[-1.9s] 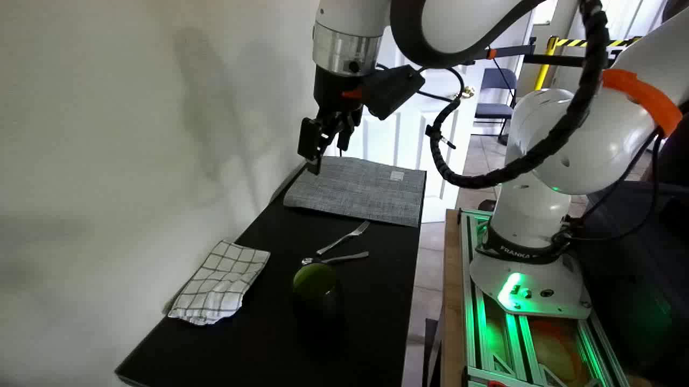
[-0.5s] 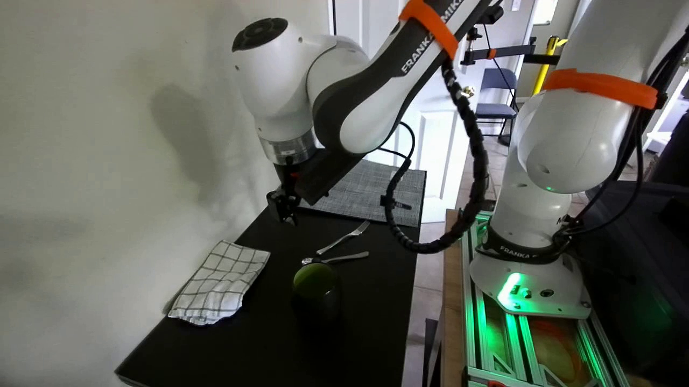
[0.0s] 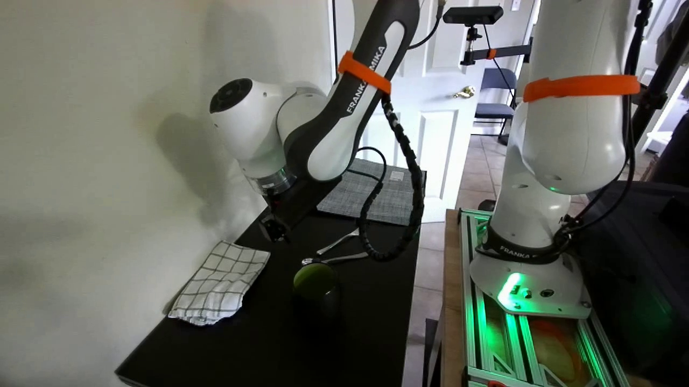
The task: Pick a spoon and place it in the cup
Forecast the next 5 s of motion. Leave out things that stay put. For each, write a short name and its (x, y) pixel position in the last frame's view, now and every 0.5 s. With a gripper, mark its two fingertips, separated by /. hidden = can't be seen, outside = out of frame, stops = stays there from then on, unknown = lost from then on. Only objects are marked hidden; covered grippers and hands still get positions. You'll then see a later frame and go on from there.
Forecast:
metal spoon: (335, 258) (335, 258) (335, 258) (335, 258) (336, 259) (334, 261) (321, 257) (305, 241) (296, 227) (287, 217) (282, 216)
gripper: (313, 213)/(288, 239) (313, 232)/(289, 258) (318, 242)/(295, 266) (319, 250)/(302, 269) (314, 259)/(307, 266) (308, 259)/(306, 261) (292, 248)/(290, 249) (275, 227)/(273, 228) (273, 209)/(271, 209) (259, 189)/(256, 189) (250, 187)/(248, 187)

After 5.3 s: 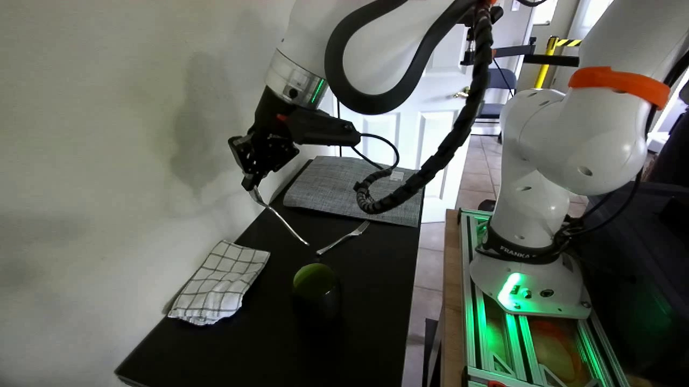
metal spoon: (278, 216) (279, 226) (277, 243) (282, 255) (288, 262) (294, 270) (299, 278) (304, 288) stops
gripper: (250, 188)/(248, 189) (248, 198)/(246, 198) (246, 217)/(243, 218) (252, 228)/(250, 229) (260, 244)/(257, 245) (266, 250)/(264, 251) (272, 263)/(270, 264) (277, 267)/(269, 273) (287, 262)/(260, 282) (303, 255)/(275, 282) (313, 229)/(289, 257)

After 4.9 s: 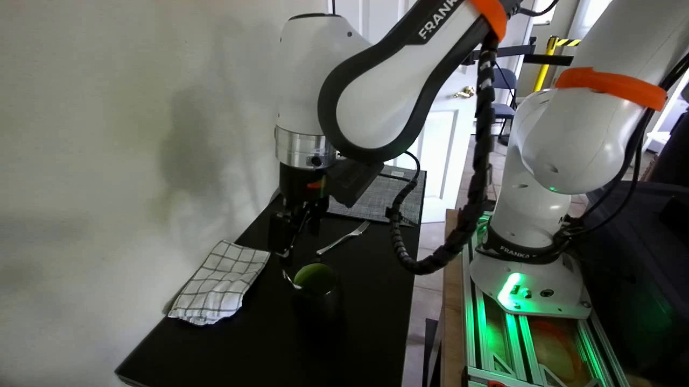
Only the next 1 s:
gripper: (312, 236)/(288, 264) (313, 213)/(291, 241) (321, 203)/(300, 232)

